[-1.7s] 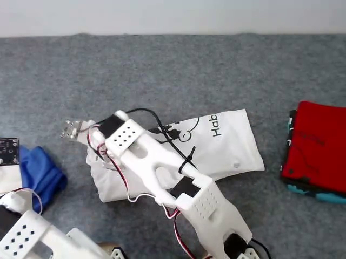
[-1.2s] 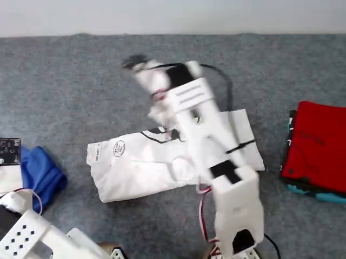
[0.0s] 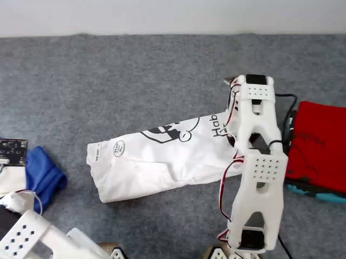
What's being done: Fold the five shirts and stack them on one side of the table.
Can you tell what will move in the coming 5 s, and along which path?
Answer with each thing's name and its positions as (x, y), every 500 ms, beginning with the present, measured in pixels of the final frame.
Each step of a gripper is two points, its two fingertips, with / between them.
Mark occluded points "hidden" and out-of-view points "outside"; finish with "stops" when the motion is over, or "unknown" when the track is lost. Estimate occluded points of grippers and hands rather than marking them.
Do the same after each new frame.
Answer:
white printed shirt: (173, 158) (170, 157) (160, 159) (147, 163) (138, 164) (136, 166) stops
left gripper: (21, 199)/(15, 199) (21, 199)/(15, 199) (21, 199)/(15, 199) (21, 199)/(15, 199) (21, 199)/(15, 199) (21, 199)/(15, 199) (21, 199)/(15, 199) (21, 199)/(15, 199) (21, 199)/(16, 199) (23, 200)/(17, 200) (27, 197)/(22, 197)
right gripper: (239, 148)/(259, 141) (230, 140)/(240, 137) (199, 144)/(203, 141) (151, 155)/(155, 152) (120, 162)/(124, 157) (106, 164)/(111, 154) (130, 162)/(135, 155) (142, 174)/(146, 170) (117, 185)/(120, 180) (108, 194)/(111, 190) (128, 166)/(132, 162)

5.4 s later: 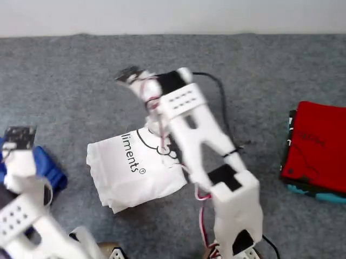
left gripper: (37, 190)/(31, 190) (79, 165)/(75, 163) (99, 154)/(92, 152) (98, 153)/(92, 151) (98, 154)/(94, 152) (100, 155)/(96, 153) (131, 193)/(127, 189) (121, 208)/(117, 205) (112, 178)/(109, 175) (75, 167)/(70, 165) (44, 173)/(39, 173)
right gripper: (169, 142)/(173, 139) (223, 137)/(228, 134) (242, 154)/(247, 151) (243, 161)/(248, 158) (244, 163)/(249, 160) (244, 163)/(249, 160) (244, 163)/(249, 160) (244, 163)/(249, 160) (241, 164)/(246, 161) (221, 165)/(226, 161) (178, 164)/(183, 160)

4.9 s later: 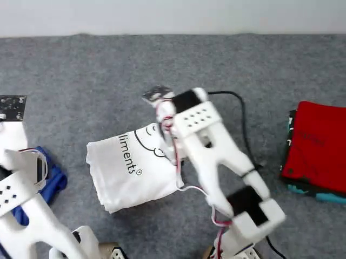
white printed shirt: (132, 168) (132, 168) (132, 168) (137, 166) (189, 129) (192, 126) (192, 126) (192, 126) (192, 126) (191, 125) (189, 124)
left gripper: (44, 173)/(39, 173) (44, 173)/(38, 173) (43, 173)/(38, 173) (43, 173)/(38, 173) (43, 173)/(38, 173) (43, 173)/(38, 173) (50, 174)/(44, 174) stops
right gripper: (180, 163)/(185, 160) (170, 164)/(175, 161) (159, 165)/(164, 162) (163, 162)/(168, 159) (222, 122)/(226, 118) (220, 108)/(224, 104) (169, 120)/(174, 116) (153, 128)/(159, 121) (152, 132)/(160, 122) (153, 125)/(160, 117) (154, 119)/(160, 113)

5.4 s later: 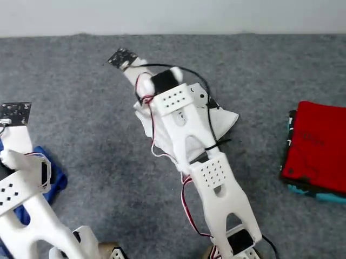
right gripper: (155, 114)/(161, 109) (205, 119)/(210, 116) (222, 123)/(227, 120) (208, 133)/(213, 131) (193, 150)/(198, 147) (184, 154)/(189, 151) (182, 140)/(187, 137) (192, 131)/(212, 133) (186, 129)/(225, 148) (193, 127)/(215, 138) (200, 123)/(209, 128)

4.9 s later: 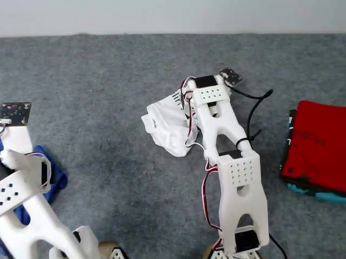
white printed shirt: (188, 120) (203, 120) (264, 103) (314, 121) (325, 136) (334, 139) (337, 140) (337, 140) (336, 142) (336, 142) (338, 145)
right gripper: (198, 125)/(208, 131) (209, 116)/(215, 118) (269, 98)/(275, 99) (319, 116)/(325, 118) (333, 134)/(338, 136) (341, 141)/(345, 143) (334, 142)/(341, 143) (320, 146)/(329, 145) (317, 152)/(324, 151) (330, 156)/(336, 156) outside

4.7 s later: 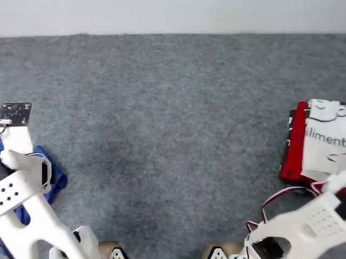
blue shirt: (19, 190) (19, 190) (19, 190) (19, 190) (19, 190) (19, 190) (19, 190) (19, 189) (40, 162) (88, 141) (115, 139)
left gripper: (52, 175)/(47, 175) (52, 175)/(47, 175) (52, 175)/(47, 175) (53, 176)/(47, 176) (55, 180)/(50, 179) (56, 182)/(50, 180) (60, 183)/(44, 178) (58, 179)/(44, 173) (72, 139)/(64, 136) (122, 123)/(114, 117) (110, 130)/(95, 125)
right gripper: (341, 158)/(345, 158) outside (317, 144)/(323, 142) (321, 125)/(328, 124) (307, 121)/(314, 120) (301, 124)/(308, 123) (290, 142)/(296, 140) (283, 158)/(289, 156) (279, 168)/(285, 166) (278, 174)/(283, 172) (254, 176)/(259, 173)

